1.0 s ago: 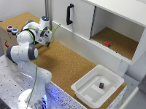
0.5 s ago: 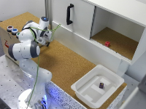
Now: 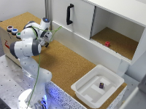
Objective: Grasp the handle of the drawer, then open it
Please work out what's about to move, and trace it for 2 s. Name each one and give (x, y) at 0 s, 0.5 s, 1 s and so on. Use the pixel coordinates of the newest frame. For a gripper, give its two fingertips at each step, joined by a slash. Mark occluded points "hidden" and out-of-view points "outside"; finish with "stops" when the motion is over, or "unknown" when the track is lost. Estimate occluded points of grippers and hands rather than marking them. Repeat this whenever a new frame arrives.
gripper: (45, 41)/(38, 37) (44, 43)/(38, 38) (43, 43)/(37, 38) (43, 43)/(37, 38) (42, 41)/(39, 39)

